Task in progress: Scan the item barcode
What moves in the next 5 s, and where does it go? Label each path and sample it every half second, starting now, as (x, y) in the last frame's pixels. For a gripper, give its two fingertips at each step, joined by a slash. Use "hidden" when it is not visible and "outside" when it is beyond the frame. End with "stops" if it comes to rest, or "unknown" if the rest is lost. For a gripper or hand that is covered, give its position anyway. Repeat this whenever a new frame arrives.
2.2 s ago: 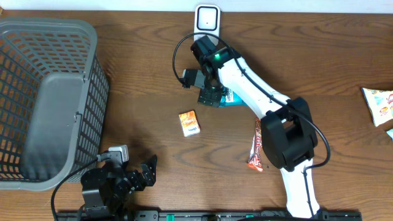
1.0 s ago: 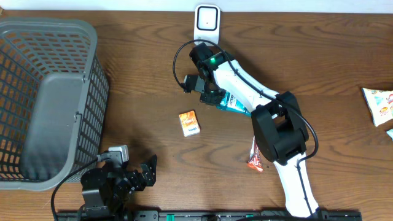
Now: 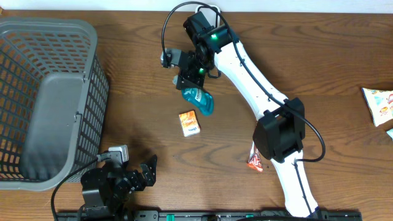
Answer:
blue mouthwash bottle: (195, 98) (168, 88) (170, 88) (161, 98) (161, 98) (161, 99) (161, 101) (168, 114) (176, 115) (184, 106) (187, 101)
small orange box: (189, 123) (184, 124) (184, 124) (184, 124) (184, 124) (184, 124) (184, 125) (186, 128) (187, 131) stops
robot's right gripper: (178, 86)/(179, 81) (169, 76)/(170, 71) (170, 75)/(170, 71) (170, 84)/(170, 66) (157, 114)/(155, 86) (156, 107)/(154, 85) (159, 108)/(158, 92) (168, 121)/(168, 110) (174, 119)/(175, 113) (182, 108)/(184, 100) (185, 105)/(191, 92)

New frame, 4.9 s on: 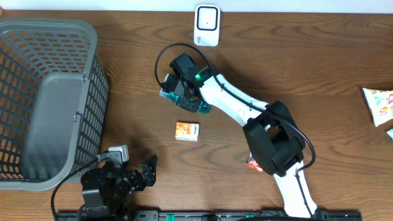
blue mouthwash bottle: (187, 101) (187, 100) (187, 100) (187, 100) (186, 98) (185, 97) (186, 94) (189, 88) (193, 83) (191, 88) (201, 63)
robot's right gripper: (185, 105)/(191, 92) (182, 102)/(190, 87) (180, 107)/(194, 85) (190, 113)/(204, 89) (194, 118)/(208, 96) (196, 111)/(203, 102) (196, 107)/(201, 102) (209, 96)/(215, 91) (202, 99)/(207, 93) (203, 104)/(207, 96) (210, 86)/(215, 77)

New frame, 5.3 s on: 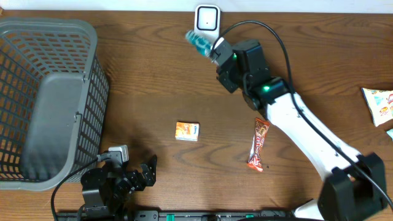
blue mouthwash bottle: (207, 48) (207, 16) (208, 12) (209, 10) (213, 11) (264, 15) (304, 44) (345, 74) (361, 83) (360, 79) (360, 76)
robot's right gripper: (221, 64)/(228, 58) (219, 34)/(227, 28) (214, 18)/(219, 12) (218, 16)/(219, 10) (224, 16)/(225, 10) (282, 16)/(286, 9) (350, 59)/(359, 55) (368, 75)/(381, 74) (354, 74)/(387, 76) (320, 33)/(355, 42) (243, 104)/(272, 115)

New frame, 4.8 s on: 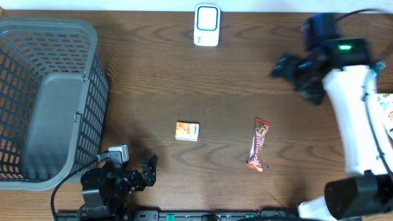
red candy bar: (258, 144) (258, 144) (257, 142) (257, 139) (218, 126) (202, 117) (195, 115) (194, 114) (208, 126) (219, 128) (218, 128)
robot's right gripper: (271, 78)/(299, 97) (243, 129)/(265, 133) (253, 141)/(263, 143) (254, 135)/(254, 135) (204, 121)/(204, 121) (197, 116)/(197, 116) (193, 119)/(193, 119) (190, 114)/(190, 114) (208, 129)/(208, 129) (220, 121)/(227, 121) (205, 113)/(231, 106)

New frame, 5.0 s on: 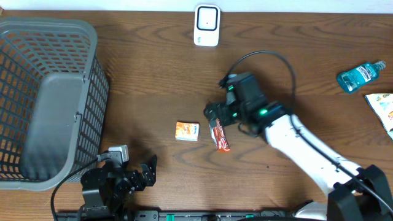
red candy bar: (218, 128) hidden hidden (230, 124) (208, 129) (185, 134) (184, 132) (180, 115) (178, 70) (176, 26) (179, 13)
robot's right gripper: (205, 113)/(231, 106) (205, 129)/(229, 117) (222, 130)/(233, 126) (231, 130)/(231, 130) (194, 144)/(194, 144) (185, 141)/(185, 141) (185, 141)/(185, 141) (179, 129)/(179, 129) (174, 86)/(174, 86) (180, 43)/(180, 43) (195, 13)/(195, 13)

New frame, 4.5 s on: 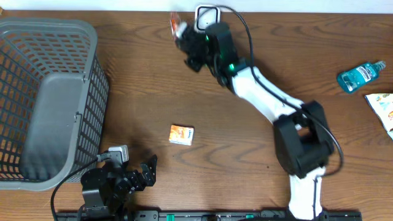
red candy bar: (176, 26) (179, 13) (183, 2) (238, 24) (323, 70) (320, 105) stops
robot's right gripper: (180, 43)/(180, 43) (195, 13)/(195, 13) (206, 17)/(206, 17) (257, 24)/(257, 24) (343, 68)/(343, 68) (366, 82)/(366, 82) (305, 69)/(308, 69) (232, 83)/(250, 84) (178, 119)/(201, 110) (180, 133)/(208, 121) (176, 133)/(197, 133)

